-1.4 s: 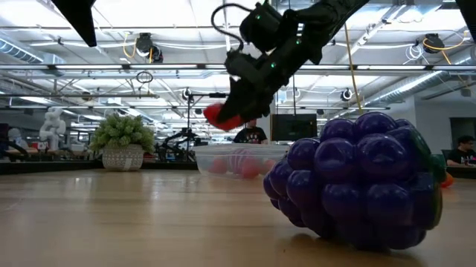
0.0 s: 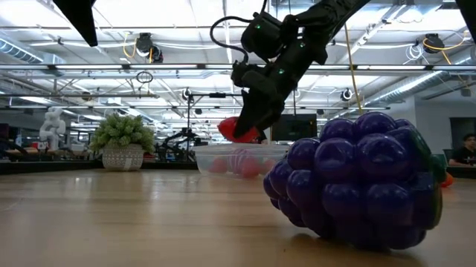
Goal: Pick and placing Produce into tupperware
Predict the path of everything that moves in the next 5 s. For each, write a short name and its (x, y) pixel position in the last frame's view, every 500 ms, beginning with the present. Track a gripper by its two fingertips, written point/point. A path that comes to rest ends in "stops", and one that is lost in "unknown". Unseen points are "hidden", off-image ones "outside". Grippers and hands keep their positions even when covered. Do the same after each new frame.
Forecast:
red toy strawberry: (239, 130) (245, 135) (250, 140) (255, 146) (252, 154) (249, 159) stops
robot's left gripper: (95, 47)/(93, 44) (95, 47)/(93, 44) (96, 47)/(94, 44) (96, 47)/(94, 44) (96, 47)/(94, 44) (98, 47)/(96, 43) (100, 46)/(100, 41) (102, 46)/(102, 39) (105, 45)/(106, 36) stops
robot's right gripper: (236, 134)/(242, 138) (253, 145)/(257, 148) (255, 146)/(258, 148) (253, 144)/(255, 147) (242, 130)/(244, 134) (247, 72)/(245, 84) (380, 68)/(363, 82) (445, 115)/(419, 122) (467, 160)/(443, 161) (440, 171)/(421, 172) (436, 171)/(418, 173)

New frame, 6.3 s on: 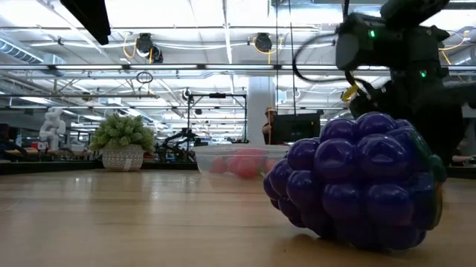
robot's left gripper: (106, 45)/(108, 36) (107, 44)/(108, 35) (107, 44)/(108, 35) (107, 44)/(108, 35) (107, 44)/(109, 35) (107, 44)/(108, 35) (109, 46)/(112, 37) (116, 49)/(123, 41) (119, 50)/(126, 40) stops
robot's right gripper: (435, 179)/(422, 179) (421, 155)/(408, 159) (446, 164)/(429, 166) outside/(455, 179) outside/(455, 179) (465, 177)/(443, 177) (432, 131)/(413, 140) (436, 131)/(400, 136) (439, 156)/(400, 158) (462, 165)/(413, 165) (463, 179)/(414, 177)

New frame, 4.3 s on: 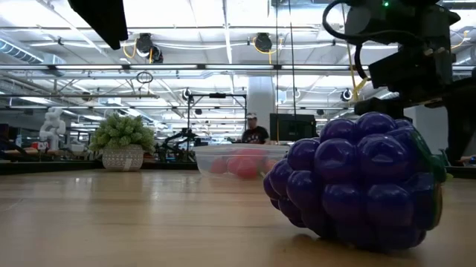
small red cherry: hidden hidden hidden hidden hidden hidden (295, 58) (252, 51) (225, 85) (228, 113) (240, 121)
robot's left gripper: (119, 50)/(126, 40) (119, 50)/(127, 40) (119, 50)/(127, 40) (119, 49)/(127, 40) (120, 49)/(127, 40) (120, 49)/(127, 40) (123, 51)/(132, 43) (128, 54)/(136, 47) (127, 54)/(136, 47) (132, 53)/(141, 48) (135, 53)/(144, 47)
robot's right gripper: (453, 156)/(408, 158) (458, 171)/(410, 170) (461, 185)/(416, 182) (448, 184)/(417, 182) (432, 176)/(411, 175) (420, 170)/(404, 169) (352, 105)/(341, 104) (248, 36)/(246, 35) (222, 89)/(222, 88) (226, 111)/(226, 112) (243, 118)/(242, 121)

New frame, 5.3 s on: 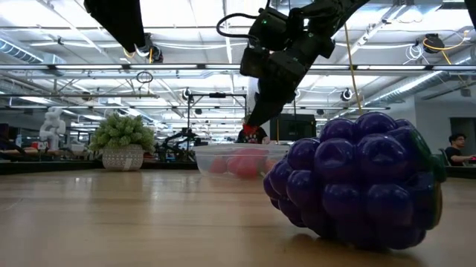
small red cherry: (249, 128) (255, 131) (258, 133) hidden hidden hidden hidden hidden hidden hidden hidden
robot's left gripper: (135, 53)/(144, 47) (135, 53)/(144, 47) (135, 53)/(144, 47) (135, 53)/(144, 47) (135, 53)/(144, 47) (137, 52)/(147, 45) (154, 42)/(165, 24) (184, 19)/outside (246, 41)/outside (250, 66)/outside (265, 124)/(252, 68)
robot's right gripper: (250, 123)/(250, 126) (257, 127)/(256, 130) (260, 129)/(258, 131) (260, 128)/(258, 132) (260, 128)/(257, 132) (282, 48)/(275, 58) outside outside outside outside outside/(400, 26)

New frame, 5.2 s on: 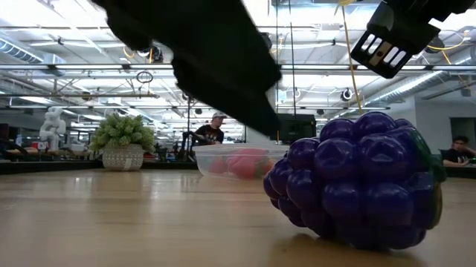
purple toy grape bunch: (357, 181) (357, 181) (357, 180) (357, 178) (356, 178) (358, 174) (362, 169) (339, 104) (251, 70) (229, 72) (233, 109)
robot's left gripper: (276, 124)/(268, 77) (309, 127)/(318, 87) (322, 170)/(337, 152) (327, 166)/(341, 153) (348, 184)/(374, 184) (356, 202)/(392, 206) (363, 198)/(390, 198) (358, 123)/(385, 93) (255, 87)/(259, 81) (231, 85)/(238, 83) (233, 132)/(241, 133)

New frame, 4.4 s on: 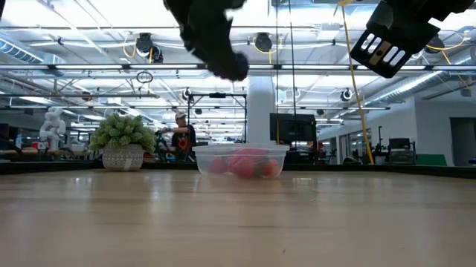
red toy strawberry: (249, 159) (253, 159) (257, 160) stops
purple toy grape bunch: (228, 65) (232, 102) (237, 139) (238, 146) (238, 147) (238, 146) (238, 142) (238, 138) (238, 137) (239, 137) (238, 141)
clear plastic tupperware: (241, 161) (246, 161) (251, 161) stops
robot's left gripper: (234, 74)/(240, 71) (231, 125)/(239, 125) (235, 154)/(244, 156) (237, 152)/(246, 154) (237, 153)/(246, 154) (237, 153)/(247, 154) (237, 153)/(247, 154) (238, 142)/(247, 142) stops

